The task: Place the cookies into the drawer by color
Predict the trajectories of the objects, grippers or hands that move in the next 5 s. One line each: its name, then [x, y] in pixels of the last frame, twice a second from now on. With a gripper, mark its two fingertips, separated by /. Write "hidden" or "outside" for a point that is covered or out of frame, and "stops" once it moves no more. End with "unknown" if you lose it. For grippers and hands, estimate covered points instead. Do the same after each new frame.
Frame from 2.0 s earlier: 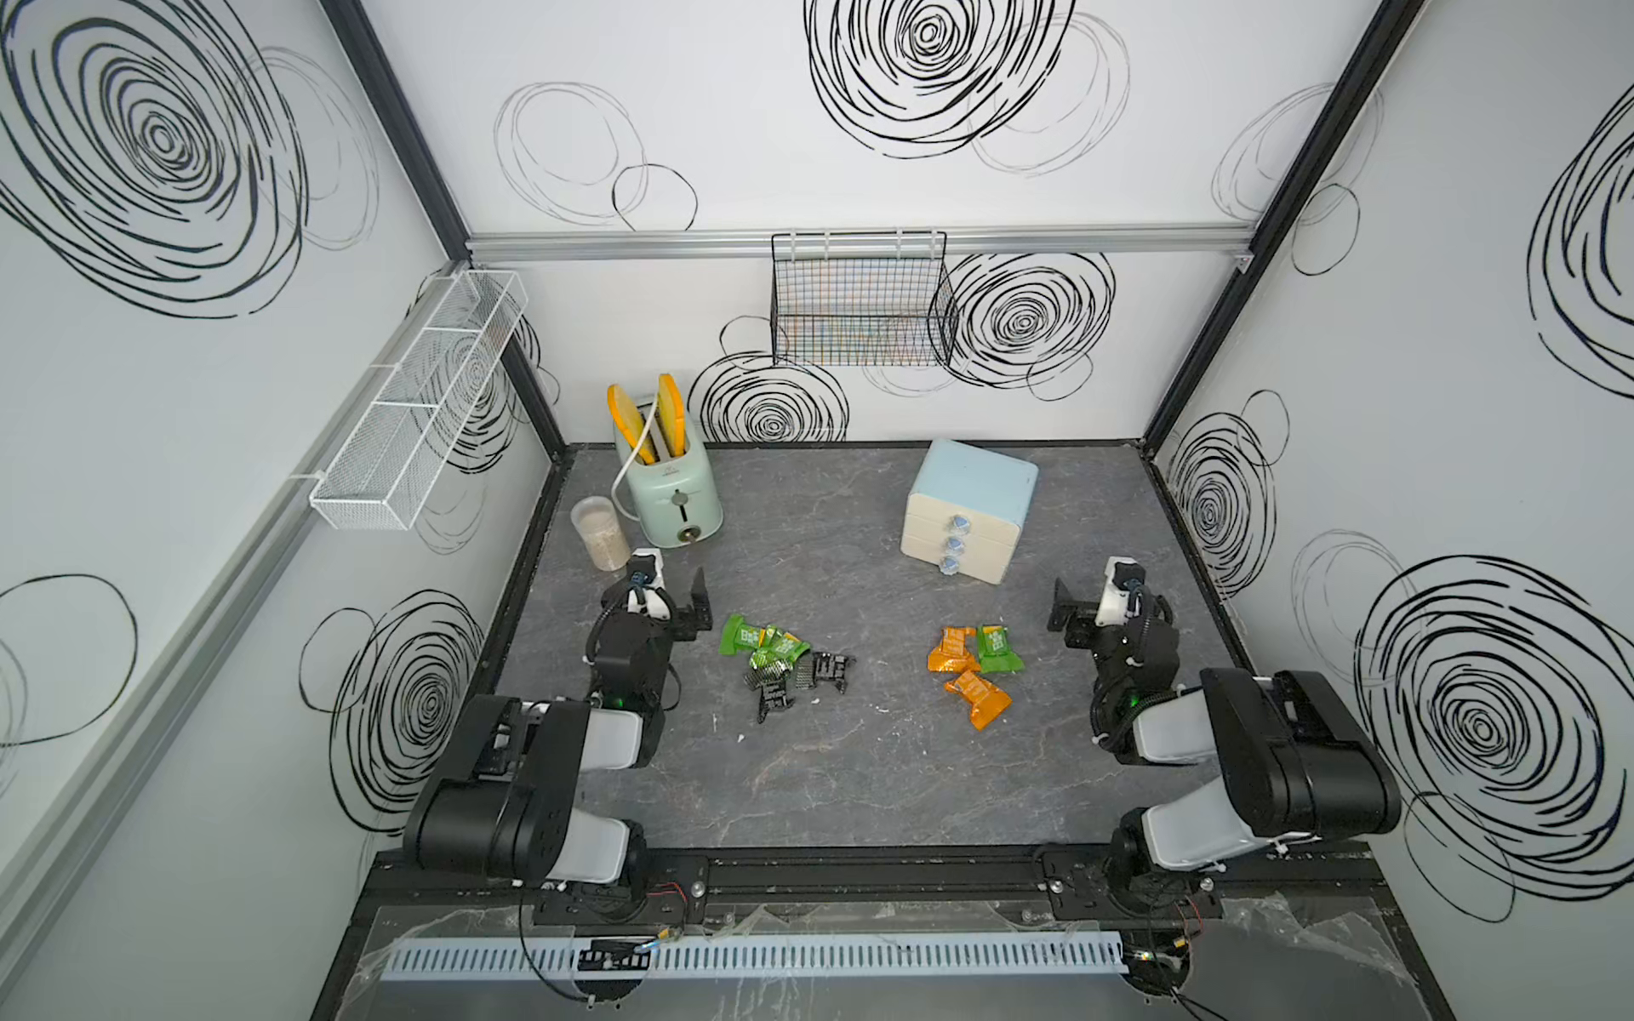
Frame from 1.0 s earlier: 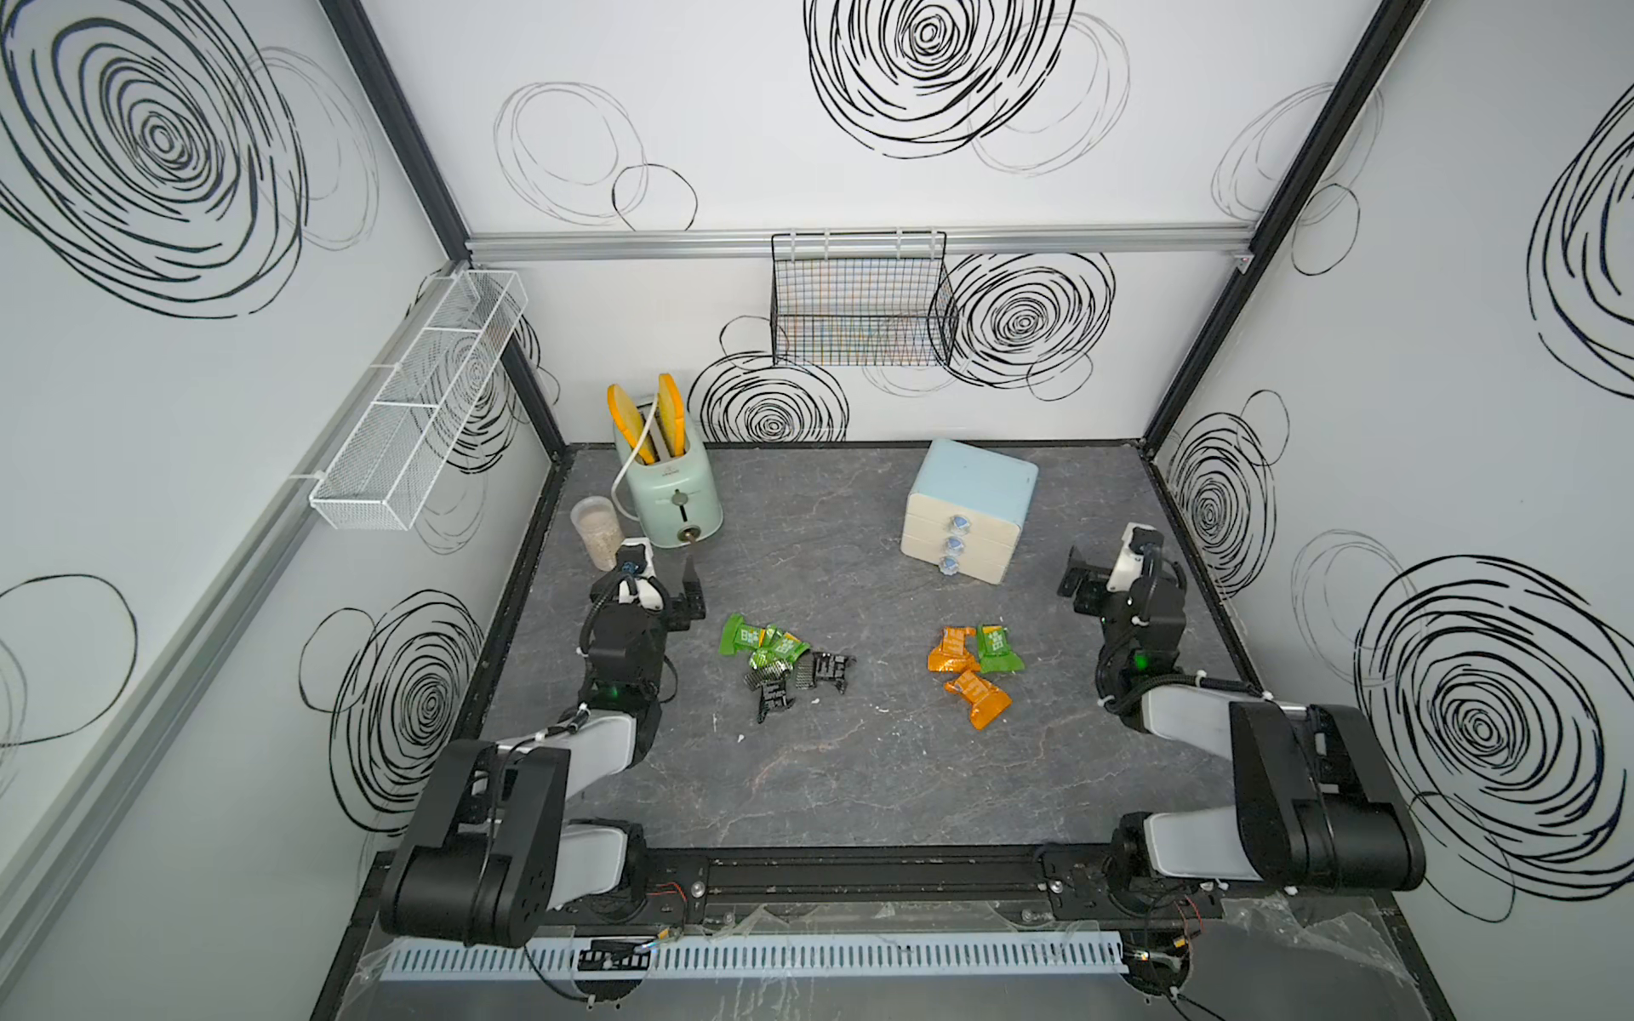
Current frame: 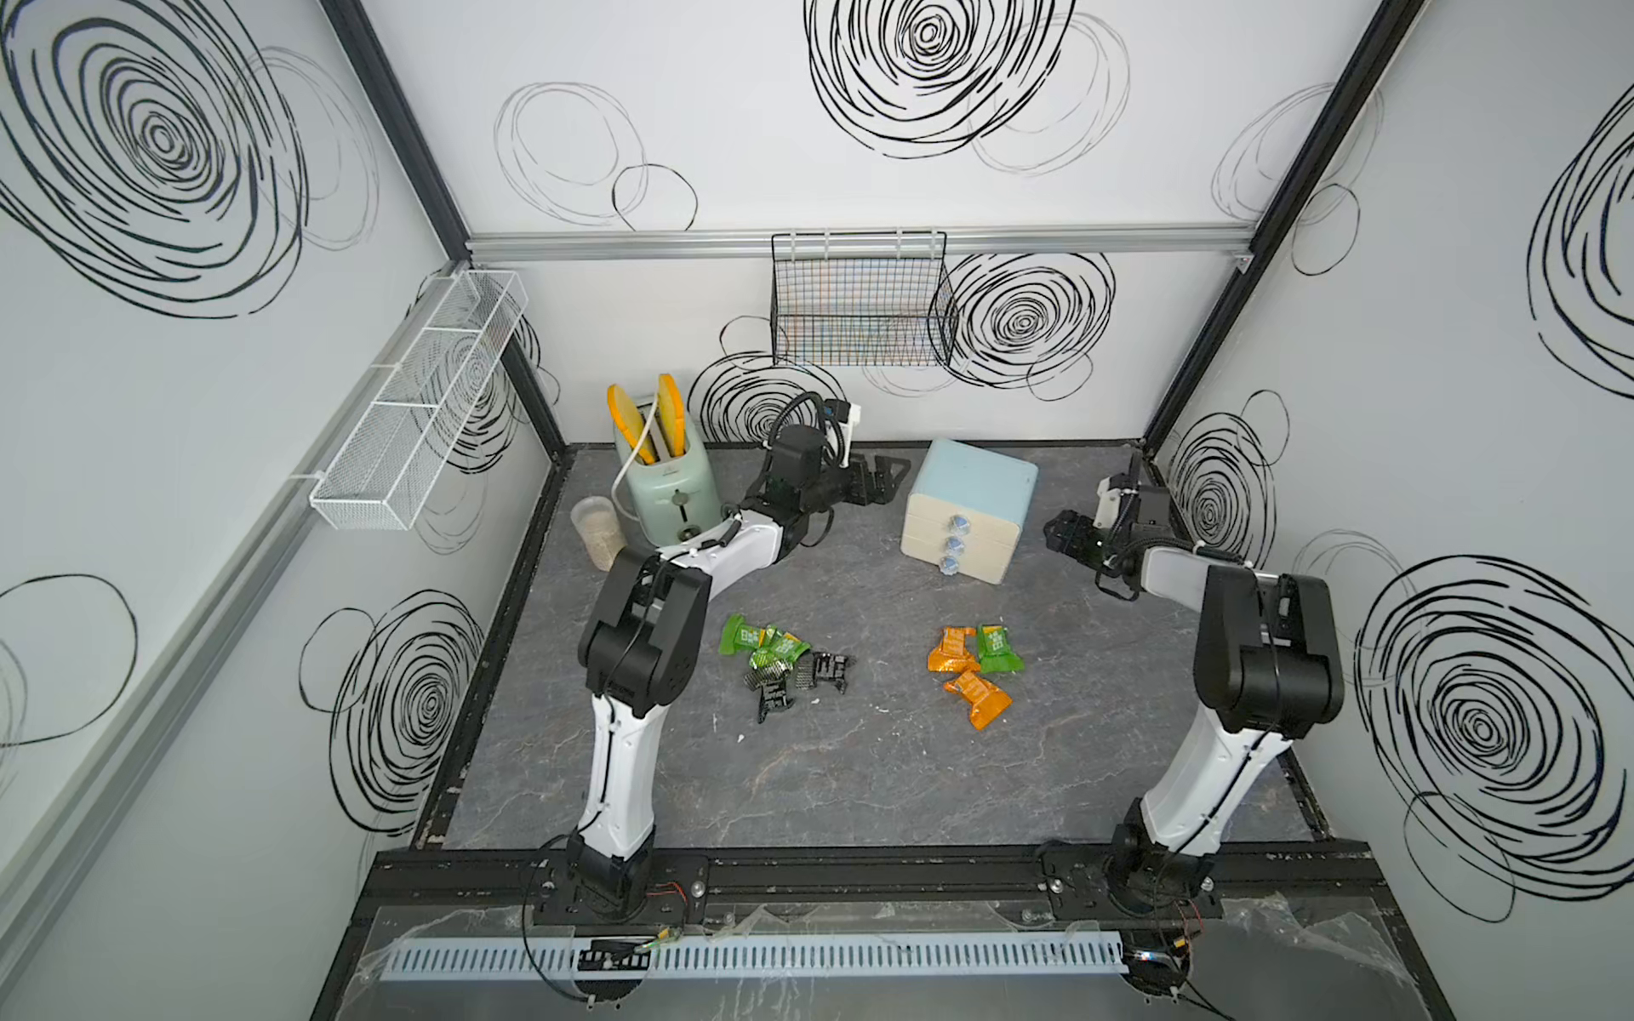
light blue mini drawer cabinet: [970, 508] [966, 508] [956, 508] [927, 516] [891, 531] [866, 541] stops
cream drawer with blue knob: [970, 500] [967, 500] [958, 500] [930, 508] [893, 523] [866, 533] stops
robot's left gripper: [866, 458]/[910, 464] [904, 462]/[941, 464] [910, 480]/[944, 479] [875, 508]/[910, 505] [836, 536]/[874, 533] [810, 548]/[850, 542] [737, 533]/[787, 528] [680, 585]/[742, 583] [667, 589]/[731, 590] stops
robot's right gripper: [1046, 526]/[1084, 545] [1023, 520]/[1058, 536] [1008, 520]/[1042, 533] [975, 530]/[1008, 539] [939, 545]/[973, 549] [917, 549]/[951, 551] [944, 555]/[985, 552] [885, 602]/[922, 591] [866, 584]/[898, 580] [858, 568]/[893, 566] [865, 564]/[889, 561]

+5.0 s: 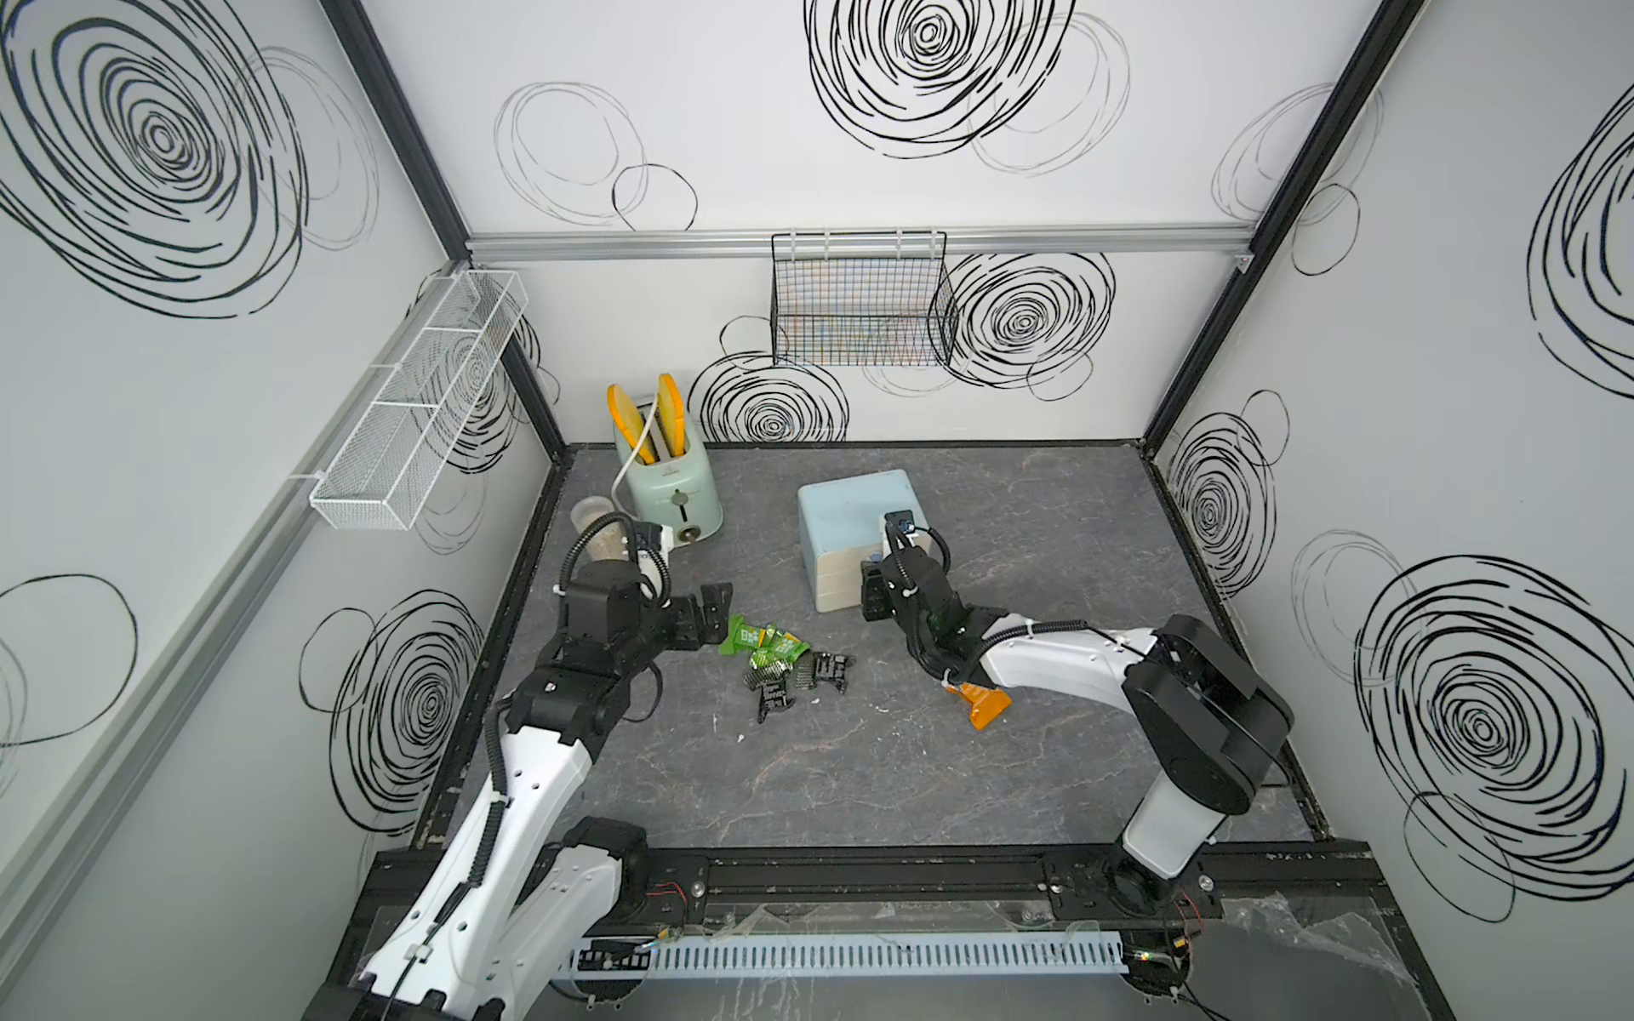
cream drawer with blue knob: [866, 531] [870, 540] [875, 552] [880, 561] stops
robot's left gripper: [665, 588]/[729, 588] [666, 590]/[730, 590] [666, 590]/[730, 590] [666, 590]/[730, 590] [666, 590]/[730, 590] [667, 594]/[729, 591] [689, 626]/[747, 612] [713, 634]/[764, 631] [731, 617]/[775, 623] [730, 628]/[769, 635] [733, 628]/[765, 634]
robot's right gripper: [865, 564]/[889, 561] [871, 572]/[892, 569] [879, 587]/[899, 582] [889, 606]/[910, 601] [889, 611]/[915, 605] [886, 611]/[932, 600] [928, 628]/[980, 616] [980, 622]/[1032, 620] [983, 627]/[1034, 624] stops

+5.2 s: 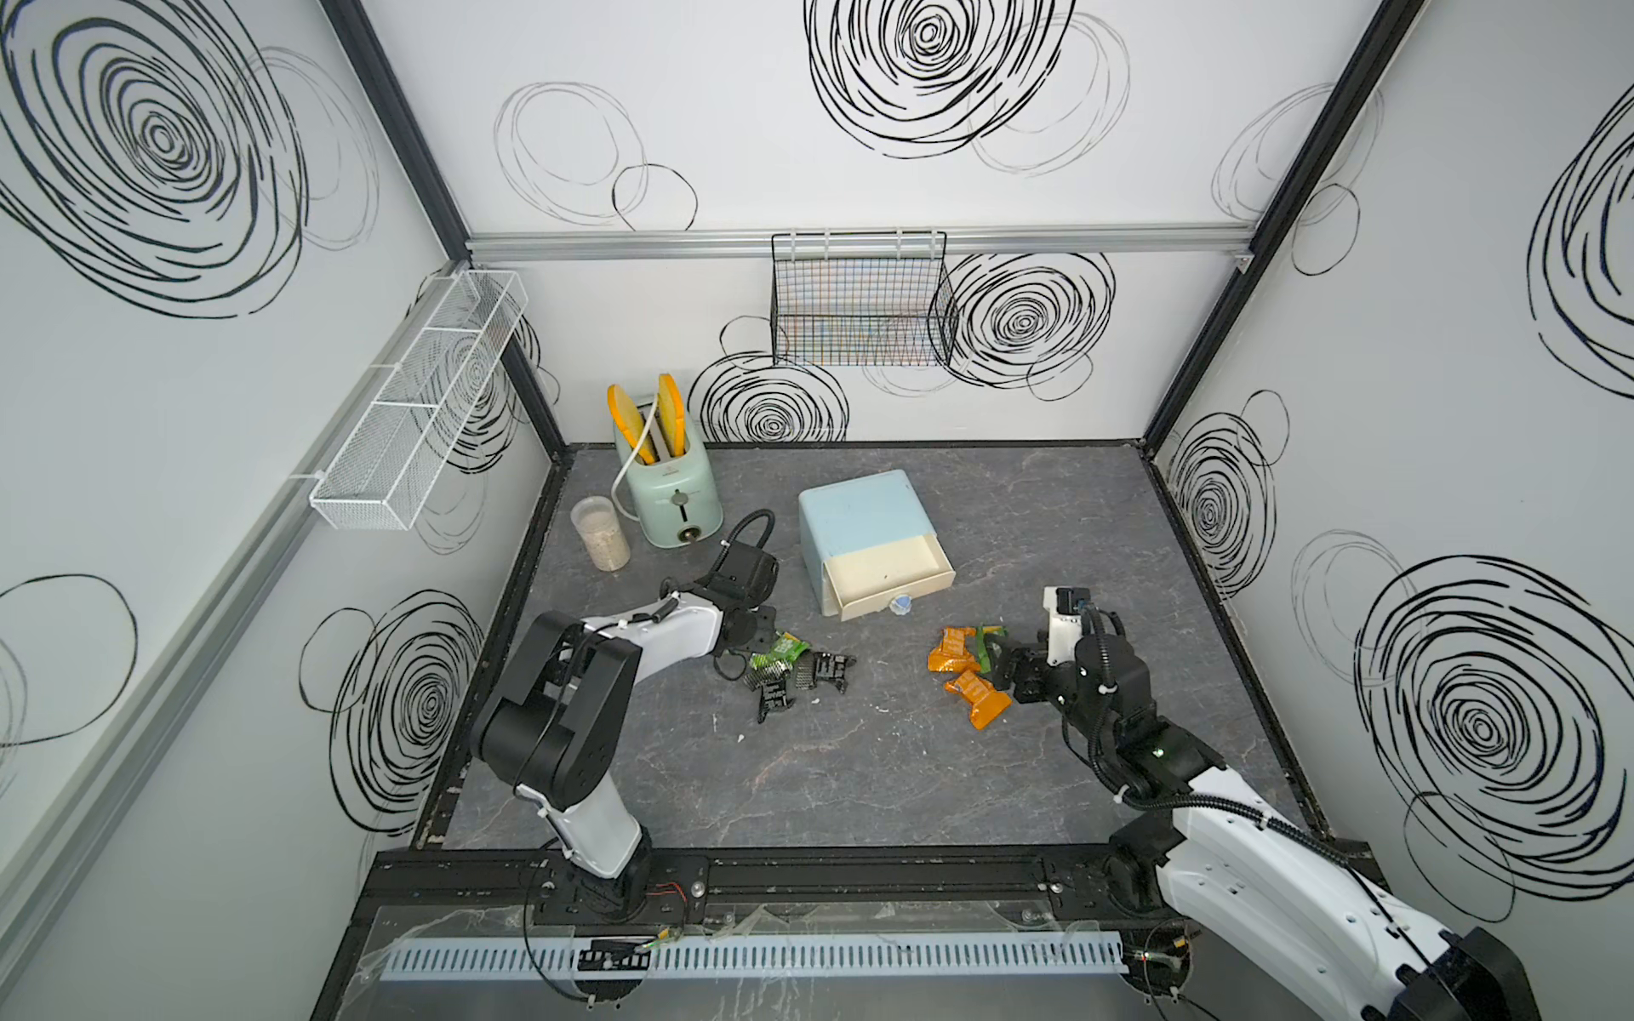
robot's left gripper: [732, 628]/[760, 631] [719, 617]/[746, 615] [735, 586]/[764, 584] [785, 572]/[816, 573] [834, 582]/[865, 582] [852, 570]/[881, 569] [859, 566]/[888, 565] [852, 568]/[892, 566] [850, 549]/[892, 550] [754, 534]/[802, 539] [716, 571]/[761, 575]

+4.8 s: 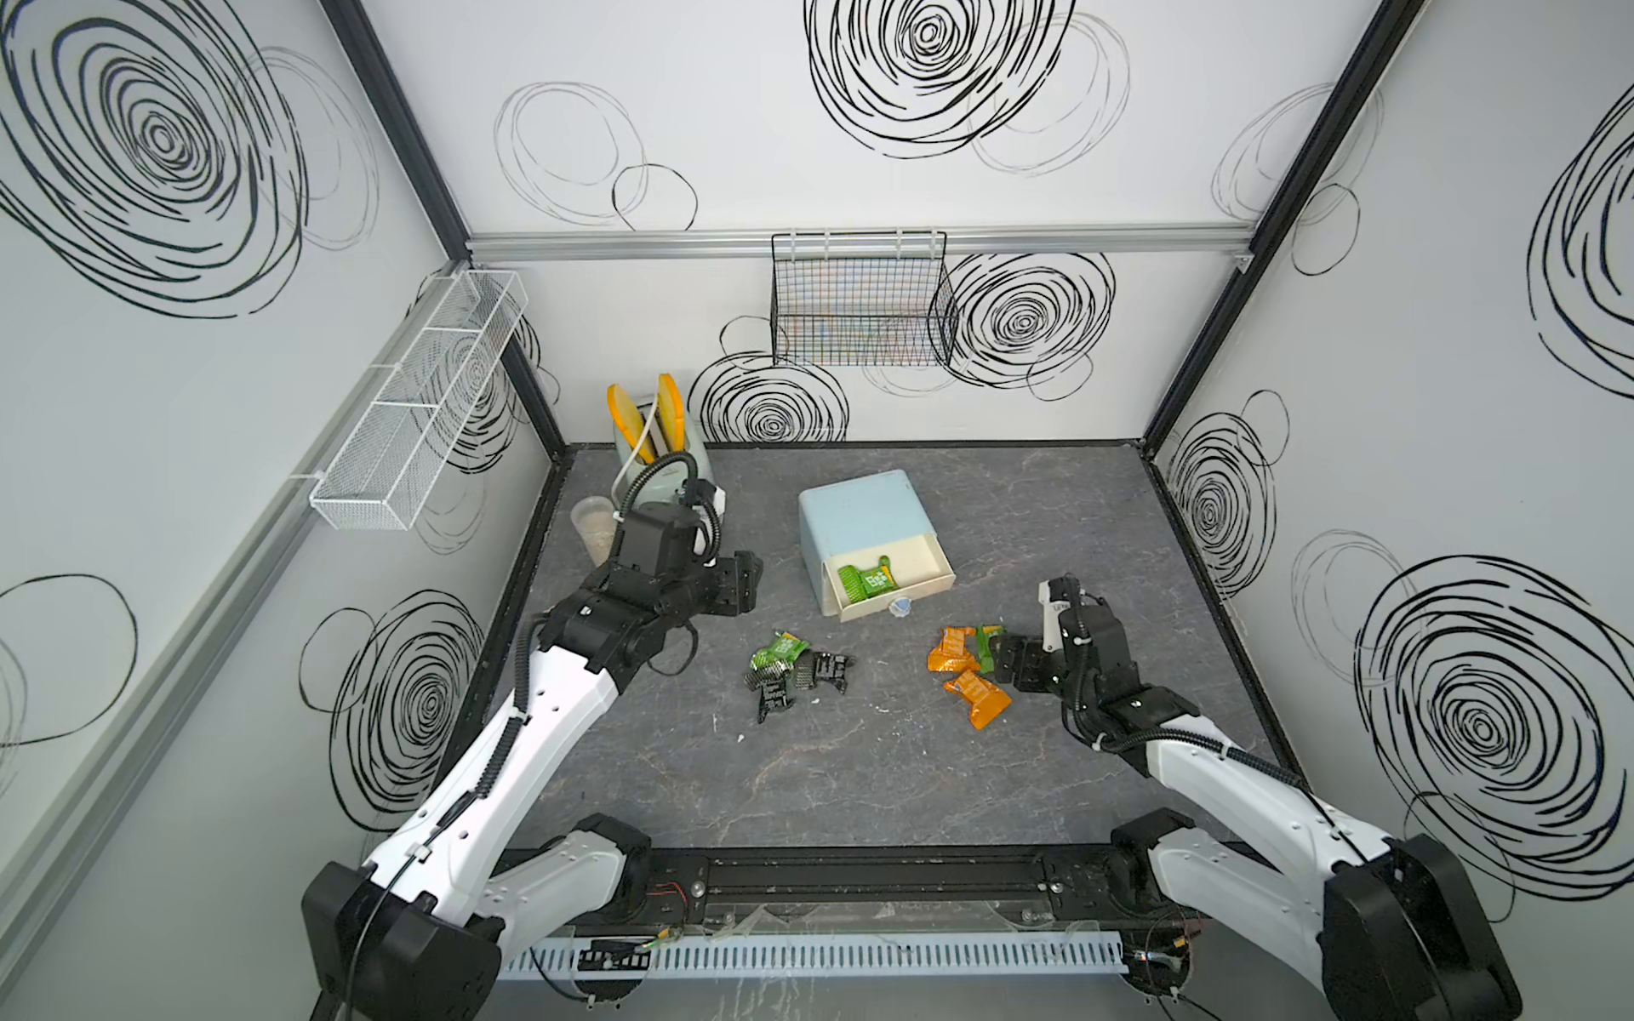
green cookie packet: [996, 651] [996, 651] [996, 651] [996, 651] [998, 649] [1004, 623] [985, 576] [940, 565] [916, 565] stops
robot's right gripper: [992, 642]/[1043, 647] [983, 639]/[1031, 642] [983, 643]/[1022, 645] [982, 642]/[1018, 644] [985, 639]/[1009, 640] [991, 611]/[1013, 612] [980, 572]/[1000, 569] [927, 555]/[943, 543] [906, 562]/[916, 545] [901, 570]/[907, 550] [895, 571]/[899, 551]

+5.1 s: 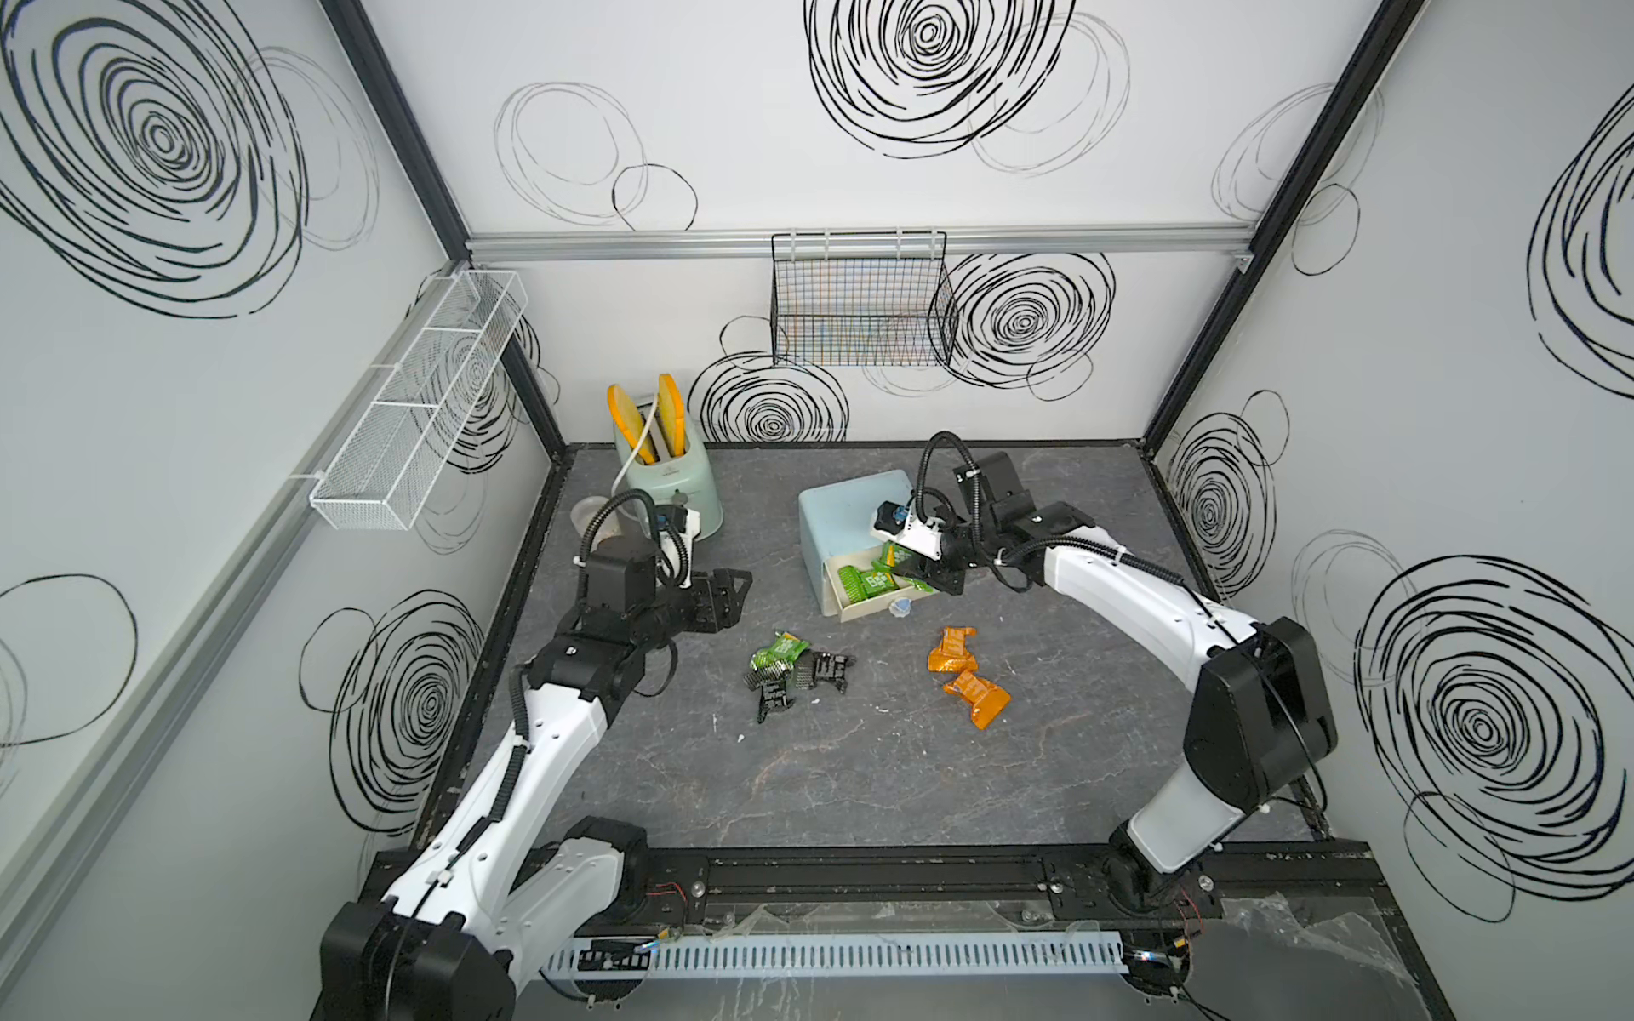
robot's left gripper: [707, 576]/[749, 577] [706, 576]/[748, 577] [706, 577]/[748, 577] [706, 577]/[748, 577] [722, 604]/[763, 601] [753, 639]/[795, 639] [758, 649]/[797, 651] [764, 643]/[794, 646] [761, 641]/[789, 643] [746, 619]/[767, 620] [744, 551]/[767, 552]
robot's right gripper: [893, 572]/[897, 551] [892, 579]/[898, 546] [893, 582]/[901, 541] [890, 575]/[901, 527] [915, 547]/[947, 506] [967, 558]/[1013, 535] [984, 567]/[1032, 551] [987, 569]/[1035, 554] stops

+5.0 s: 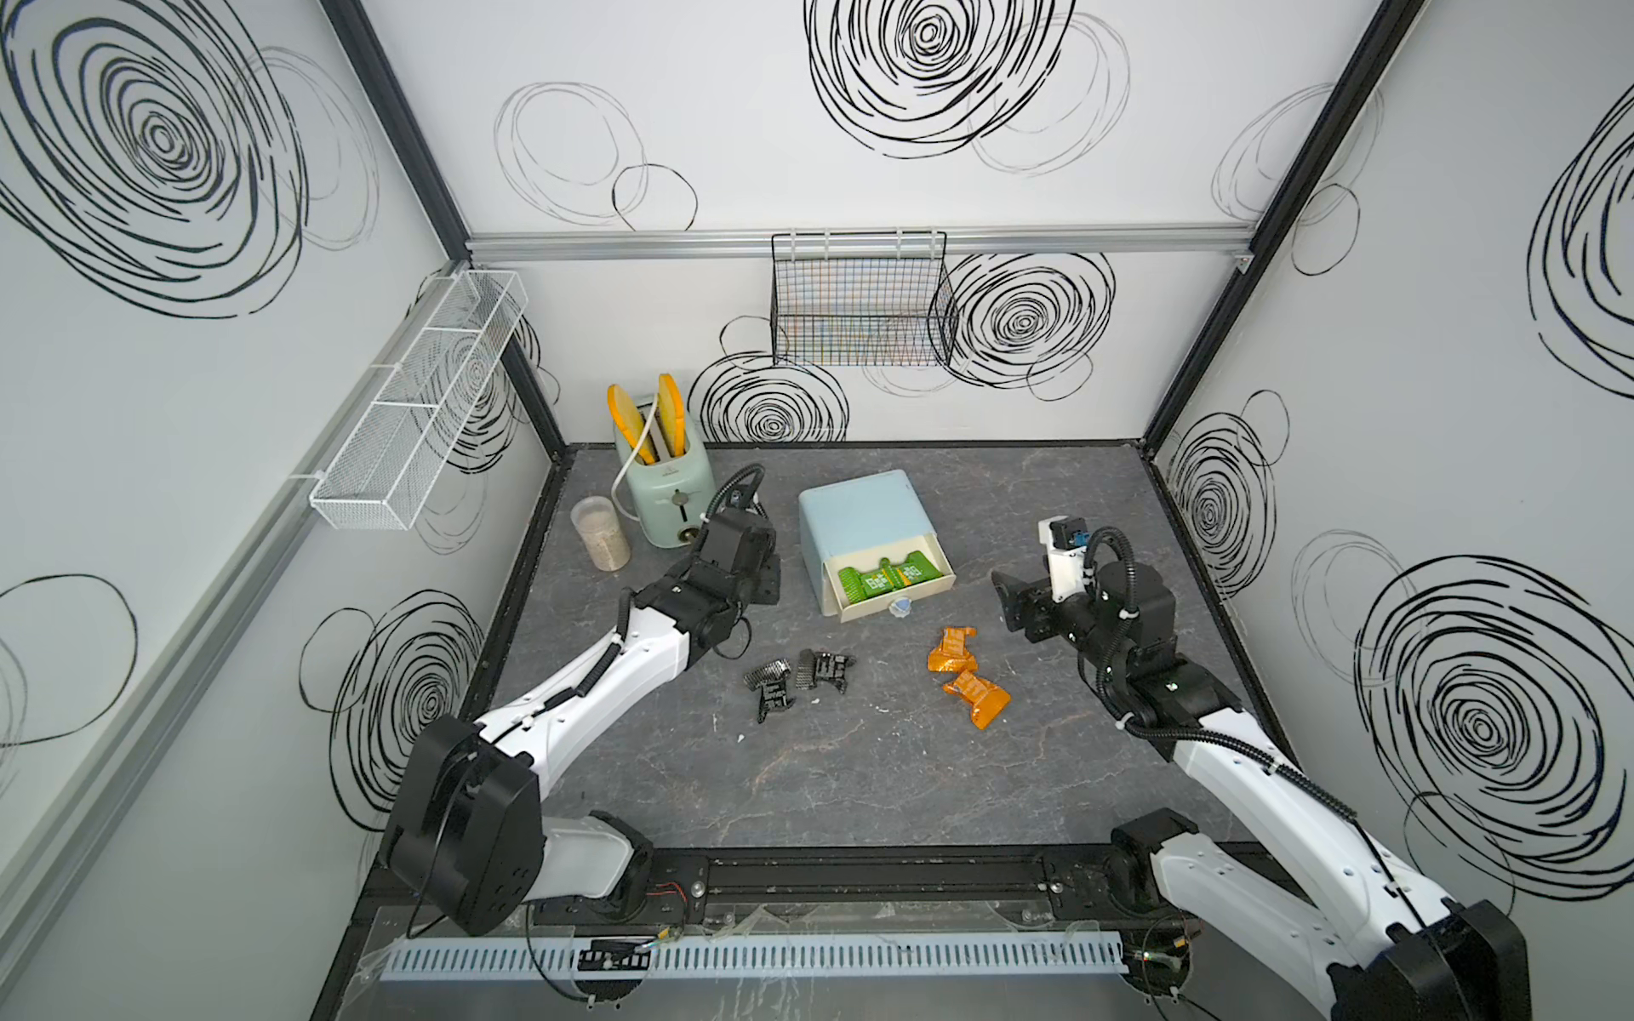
robot's left gripper: [741, 558]/[764, 559] [810, 508]/[832, 519] [874, 535]/[890, 552] [894, 556]/[907, 574] [894, 558]/[906, 577] [888, 559]/[900, 577] [878, 547]/[900, 577] [860, 512]/[889, 538] [798, 465]/[837, 474] [808, 472]/[847, 480] [816, 481]/[853, 490]
robot's right gripper: [994, 575]/[1042, 560] [993, 576]/[1042, 560] [993, 577]/[1041, 562] [993, 580]/[1041, 564] [993, 582]/[1040, 567] [992, 583]/[1039, 568] [991, 584]/[1038, 568] [975, 595]/[1018, 577] [947, 618]/[983, 596] [912, 642]/[944, 618] [896, 620]/[927, 600]

